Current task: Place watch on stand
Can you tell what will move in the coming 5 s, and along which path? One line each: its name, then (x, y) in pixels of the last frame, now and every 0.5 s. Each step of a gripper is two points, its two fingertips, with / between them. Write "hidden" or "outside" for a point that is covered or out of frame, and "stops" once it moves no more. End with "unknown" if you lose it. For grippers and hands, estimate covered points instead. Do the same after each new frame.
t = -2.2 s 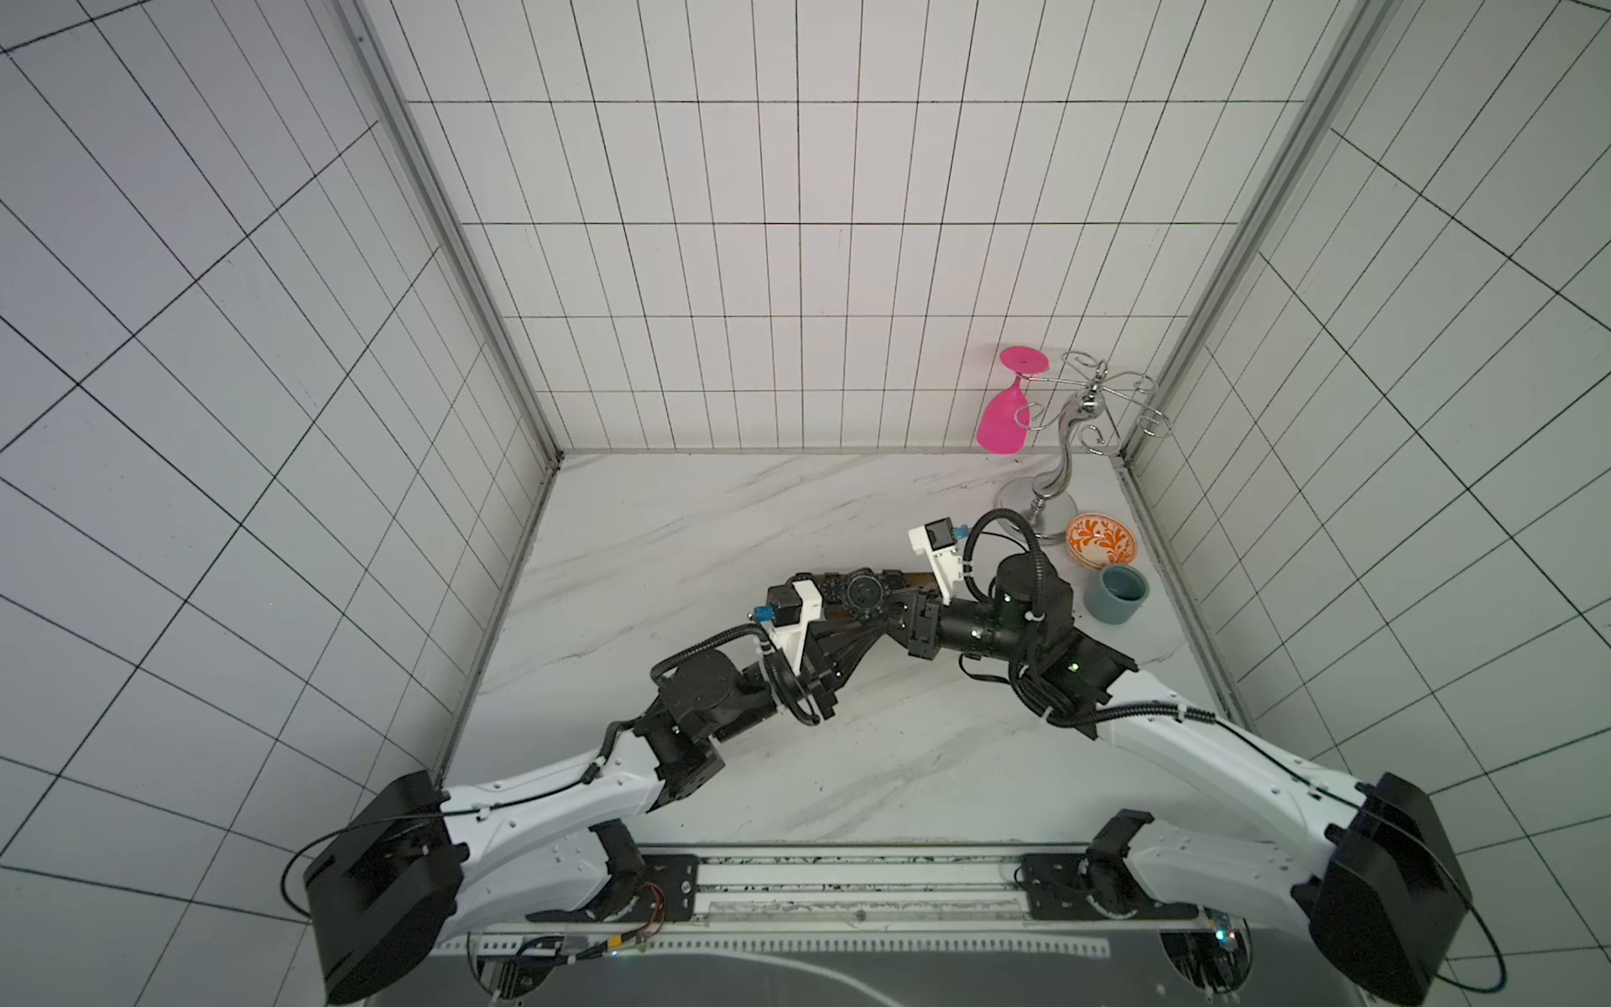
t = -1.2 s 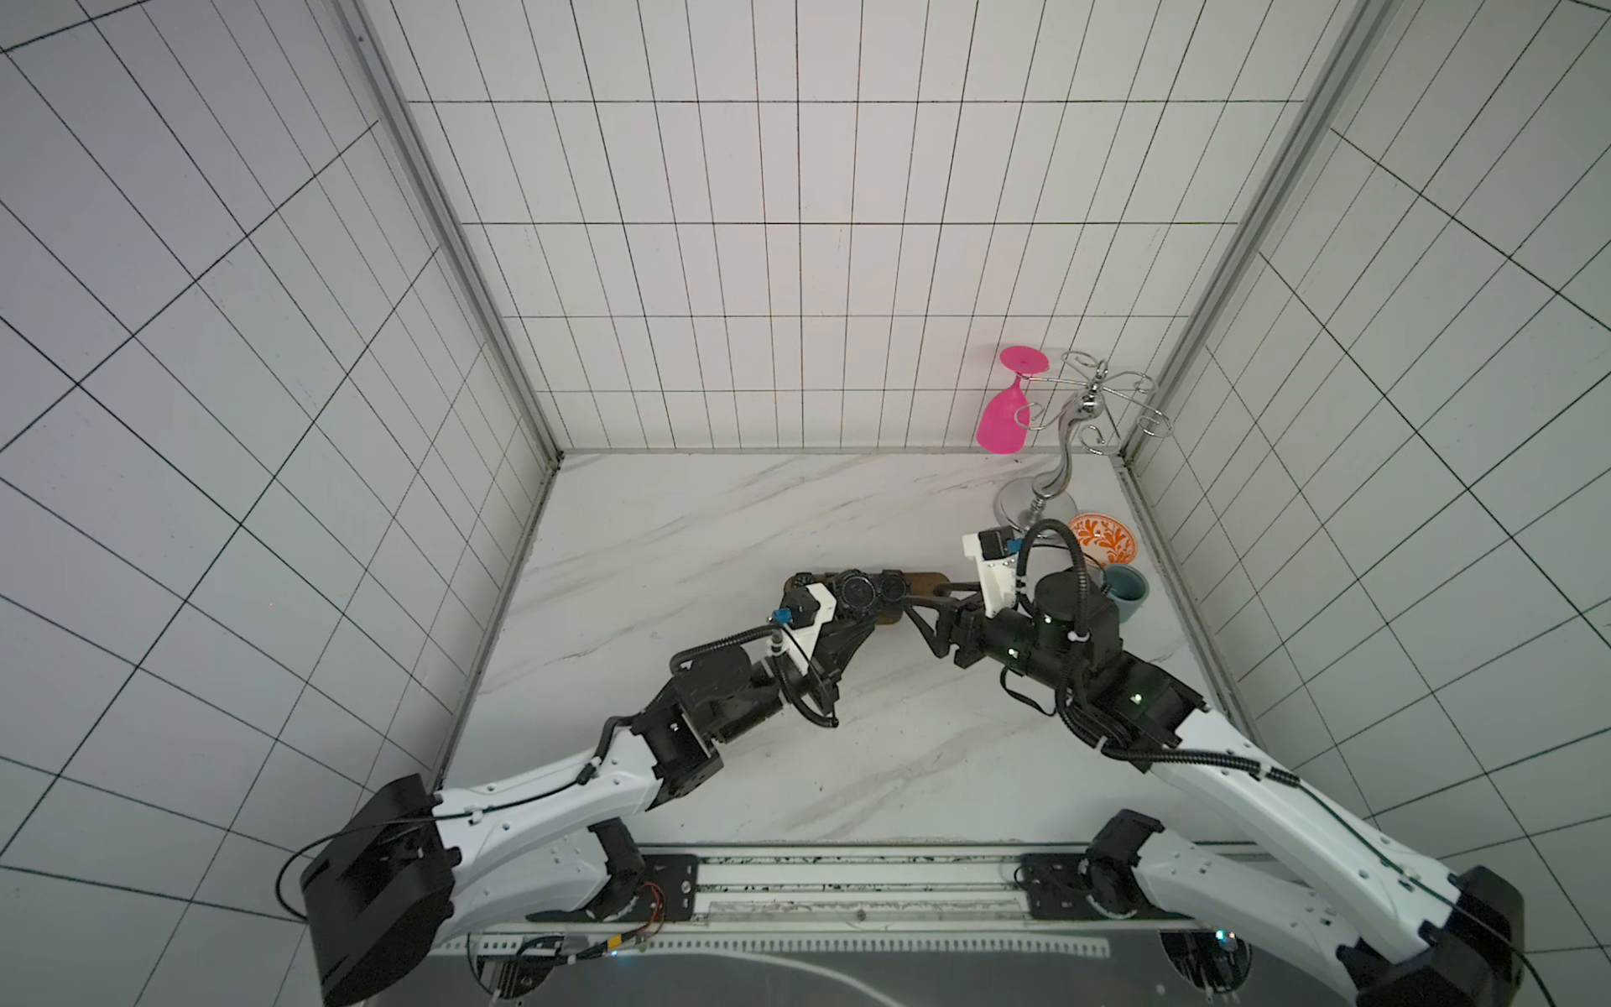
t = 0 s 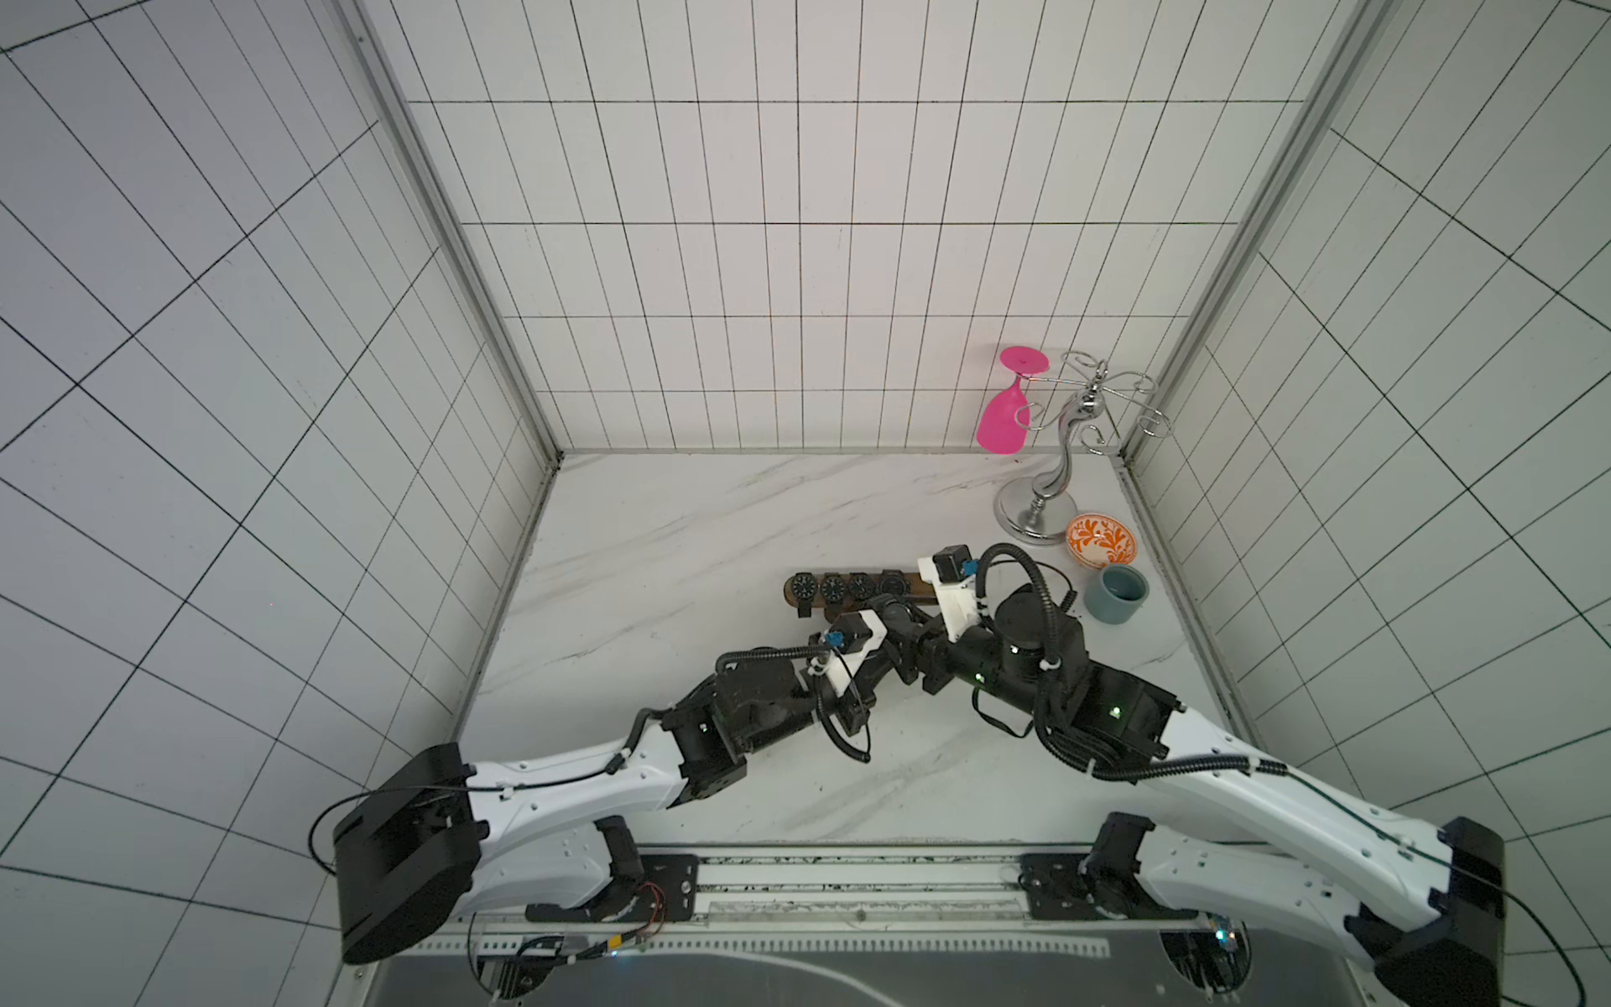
black wristwatch: (899, 622) (903, 619) (919, 609) (962, 570) (971, 573) (968, 581) (960, 586) (951, 592) (941, 597) stops
left gripper: (891, 627)/(901, 637) (890, 622)/(904, 636) (872, 602)/(895, 640) (786, 549)/(797, 576) (763, 555)/(776, 575) (778, 567)/(791, 592) (786, 569)/(801, 591) stops
right gripper: (904, 622)/(899, 642) (907, 619)/(902, 636) (917, 609)/(909, 621) (959, 566)/(948, 576) (968, 566)/(957, 576) (966, 574)/(956, 585) (960, 581)/(950, 591) (951, 587)/(943, 597) (941, 592)/(933, 603) stops

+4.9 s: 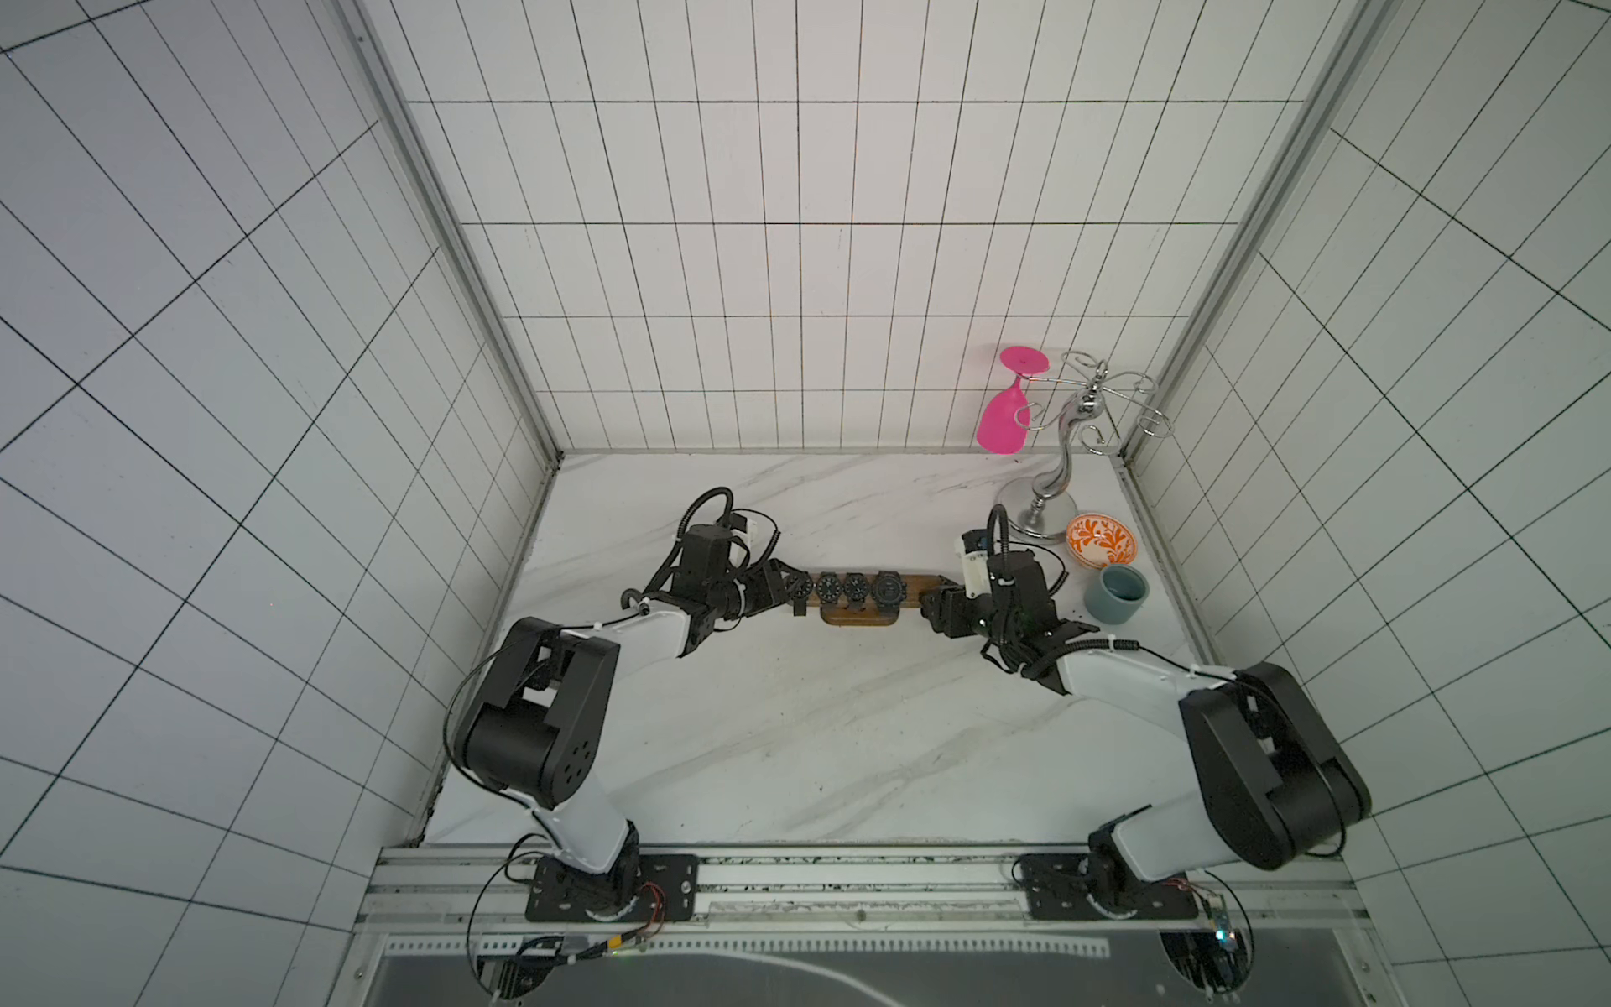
left gripper: (790, 571)/(805, 589) (790, 571)/(805, 589) (790, 571)/(803, 589) (788, 571)/(803, 589) (788, 571)/(803, 589) (787, 570)/(802, 590) (770, 568)/(789, 589) (695, 565)/(731, 575) (619, 562)/(673, 562) (621, 573)/(679, 575) (632, 568)/(688, 570)
right gripper: (939, 597)/(931, 607) (936, 589)/(929, 602) (929, 587)/(922, 599) (924, 587)/(919, 599) (918, 581)/(911, 593) (917, 568)/(911, 592) (928, 557)/(929, 589) (977, 560)/(1002, 578) (1025, 563)/(1075, 566) (1041, 574)/(1096, 574) (1048, 574)/(1104, 574)

